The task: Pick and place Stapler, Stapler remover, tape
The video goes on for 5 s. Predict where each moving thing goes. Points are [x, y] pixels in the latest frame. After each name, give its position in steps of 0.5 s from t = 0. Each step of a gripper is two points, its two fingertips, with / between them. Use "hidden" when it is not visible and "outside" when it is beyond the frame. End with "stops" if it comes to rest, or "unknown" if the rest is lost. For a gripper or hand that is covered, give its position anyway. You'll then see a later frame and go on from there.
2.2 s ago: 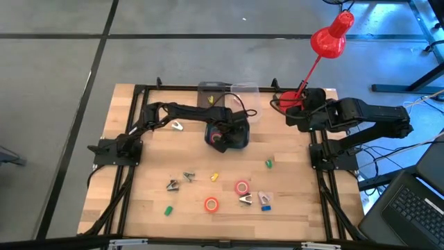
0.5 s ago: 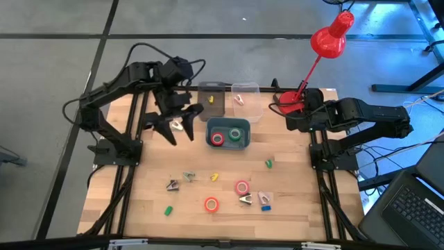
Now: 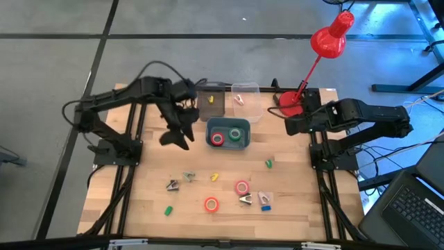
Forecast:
white staple remover: [264, 198] [264, 198] [264, 198] hidden hidden hidden hidden [264, 198] [263, 198] hidden [248, 110]
robot's left gripper: [192, 142]/[188, 151] [169, 140]/[172, 146] [161, 118]/[167, 125] [164, 113]/[171, 120] [164, 113]/[171, 120] [166, 116]/[172, 122] [166, 117]/[172, 123] [166, 118]/[173, 124] stops
robot's right gripper: [290, 120]/[300, 116] [276, 142]/[284, 138] [261, 168]/[267, 162] [265, 189]/[271, 183] [269, 198]/[275, 191] [266, 200]/[272, 193] [265, 200]/[270, 194] [267, 197]/[267, 197] [266, 194]/[266, 194] [264, 173]/[264, 173] [253, 119]/[253, 119]

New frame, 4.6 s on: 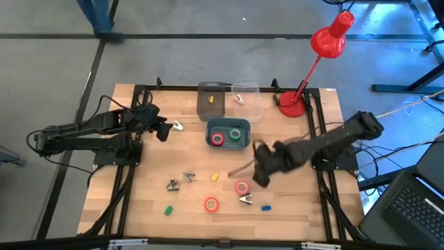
robot's left gripper: [167, 120]/[173, 125] [167, 120]/[174, 126] [168, 120]/[174, 125] [171, 117]/[177, 122] [171, 117]/[177, 122] [171, 117]/[177, 123] [171, 117]/[177, 123] [172, 119]/[177, 126] [177, 140]/[180, 147] [198, 159]/[201, 166] [213, 169]/[218, 176]
robot's right gripper: [261, 164]/[261, 164] [252, 111]/[252, 111] [248, 104]/[248, 104] [244, 105]/[244, 105] [244, 110]/[244, 110] [243, 110]/[245, 108] [244, 103]/[248, 100] [259, 115]/[263, 110] [269, 119]/[274, 114] [269, 118]/[274, 113] [274, 116]/[278, 110]

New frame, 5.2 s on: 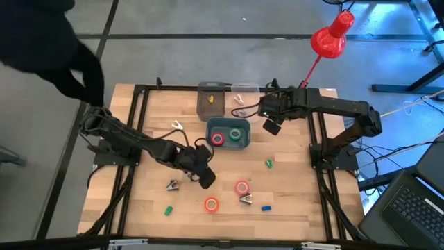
yellow mini stapler: [214, 177] [214, 177] hidden hidden hidden [214, 125] [210, 105] hidden hidden hidden hidden
robot's left gripper: [208, 166]/[214, 174] [207, 169]/[213, 177] [211, 172]/[217, 180] [212, 173]/[216, 180] [214, 176]/[215, 178] [212, 151]/[213, 153] [205, 99]/[207, 100] [210, 103]/[211, 104] [214, 113]/[215, 114] [214, 105]/[216, 113] [217, 96]/[219, 106]
robot's right gripper: [276, 113]/[280, 107] [283, 106]/[287, 100] [280, 104]/[285, 98] [281, 104]/[285, 98] [281, 104]/[285, 98] [281, 102]/[286, 97] [280, 103]/[285, 98] [281, 100]/[287, 95] stops

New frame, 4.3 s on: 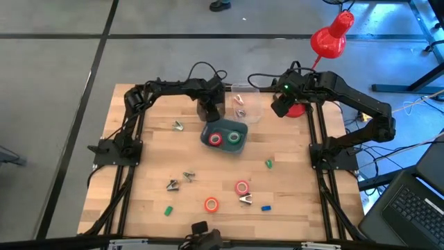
robot's left gripper: [214, 109]/[215, 113] [217, 98]/[219, 107] [216, 97]/[218, 106] [207, 101]/[209, 108] [198, 120]/[197, 131] [189, 143]/[192, 154] [178, 158]/[181, 167] [180, 193]/[181, 200] [186, 188]/[187, 195] [189, 184]/[190, 191] [189, 184]/[191, 191]
robot's right gripper: [282, 99]/[287, 95] [282, 99]/[287, 95] [282, 100]/[287, 95] [285, 111]/[290, 106] [293, 129]/[298, 124] [276, 162]/[278, 157] [256, 179]/[257, 176] [247, 183]/[248, 180] [251, 180]/[253, 177] [247, 181]/[252, 175] [244, 186]/[248, 180]

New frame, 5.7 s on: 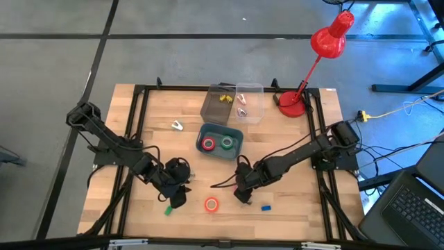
pink tape roll: hidden hidden hidden hidden [225, 164] [219, 142] hidden hidden hidden hidden hidden
robot's right gripper: [241, 188]/[245, 183] [240, 187]/[243, 183] [242, 185]/[247, 179] [243, 186]/[246, 181] [232, 172]/[232, 171] [221, 133]/[222, 132] [224, 142]/[224, 140] [225, 146]/[227, 140] [223, 141]/[228, 130] [232, 170]/[237, 160] [244, 201]/[249, 191]

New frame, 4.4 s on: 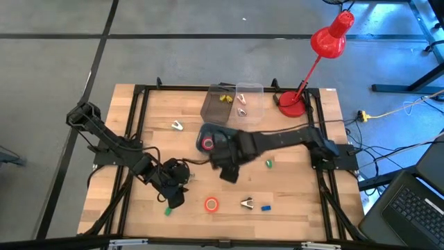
robot's left gripper: [187, 184]/[188, 190] [187, 184]/[188, 191] [189, 185]/[190, 191] [192, 184]/[193, 191] [192, 185]/[193, 191] [192, 185]/[193, 191] [192, 185]/[193, 191] [192, 184]/[193, 191] [192, 184]/[193, 191] [193, 182]/[194, 189] [195, 177]/[196, 183]
robot's right gripper: [230, 163]/[235, 152] [241, 195]/[246, 185] [274, 227]/[271, 215] [246, 217]/[244, 207] [246, 211]/[244, 201] [245, 211]/[244, 201] [245, 209]/[244, 200] [246, 207]/[245, 205] [249, 197]/[249, 194] [241, 130]/[241, 128] [242, 98]/[243, 97]

